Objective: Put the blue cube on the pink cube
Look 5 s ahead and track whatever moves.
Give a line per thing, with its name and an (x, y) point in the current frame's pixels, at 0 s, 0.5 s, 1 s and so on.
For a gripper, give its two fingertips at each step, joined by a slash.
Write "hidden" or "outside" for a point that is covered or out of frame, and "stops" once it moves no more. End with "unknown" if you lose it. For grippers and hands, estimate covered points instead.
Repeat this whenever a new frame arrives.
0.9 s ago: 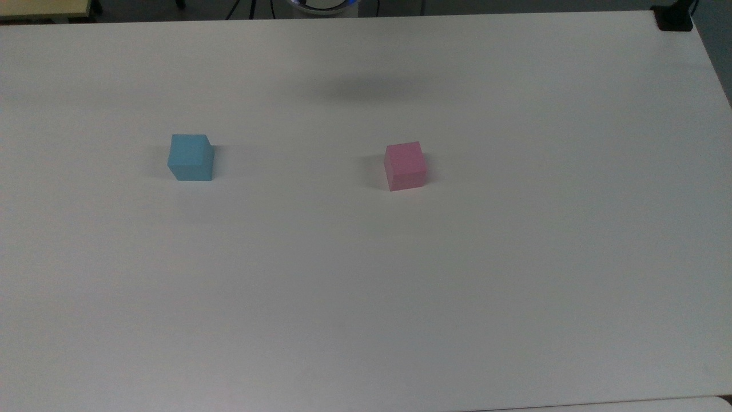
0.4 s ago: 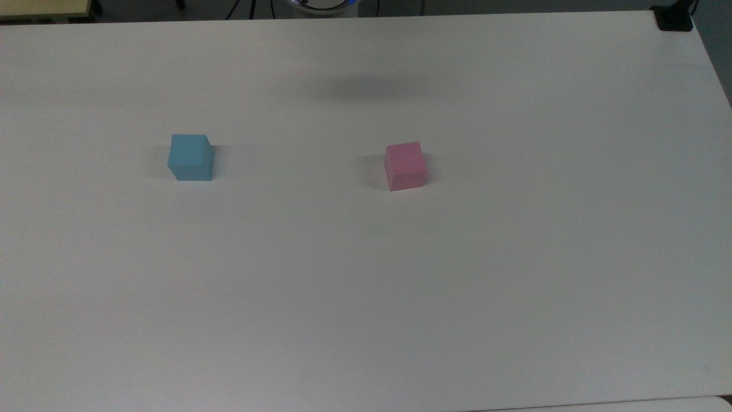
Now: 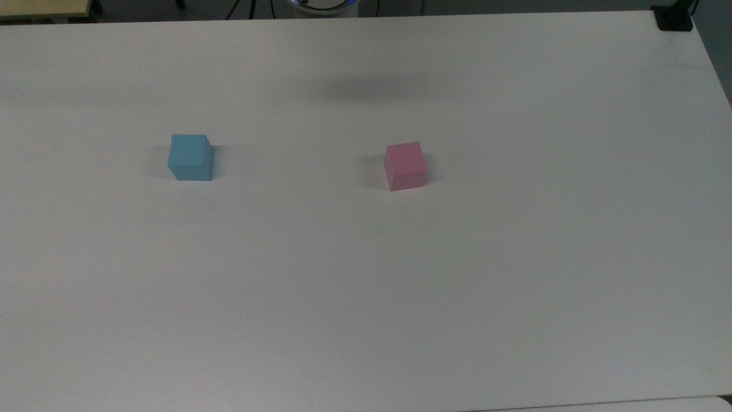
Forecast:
blue cube: (191, 157) (191, 157) (191, 157) (191, 157) (191, 157) (191, 157) (194, 157) (209, 135) (310, 112) (390, 148) (413, 155)
black two-finger gripper: outside outside outside (136, 41)/(203, 43) (137, 109)/(198, 115) (153, 138)/(209, 143) (166, 154)/(214, 162) (188, 134)/(227, 142) (288, 110)/(329, 115) (371, 151)/(409, 149) (393, 159)/(431, 156)

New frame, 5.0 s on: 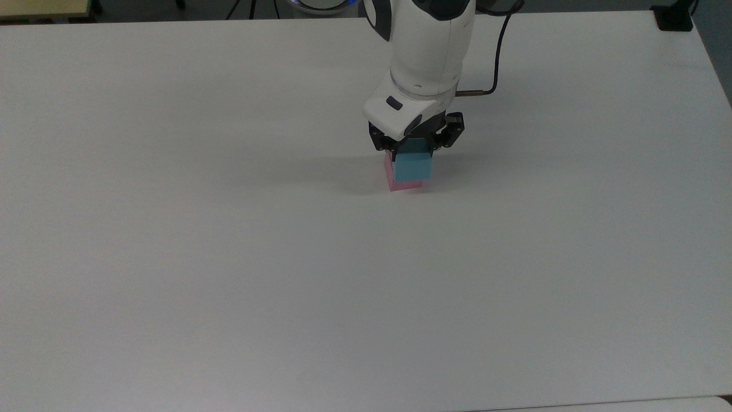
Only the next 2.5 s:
black two-finger gripper: (393, 159)/(431, 156) (388, 160)/(427, 156) (382, 155)/(430, 154) (372, 126)/(432, 128) (321, 39)/(389, 50) outside

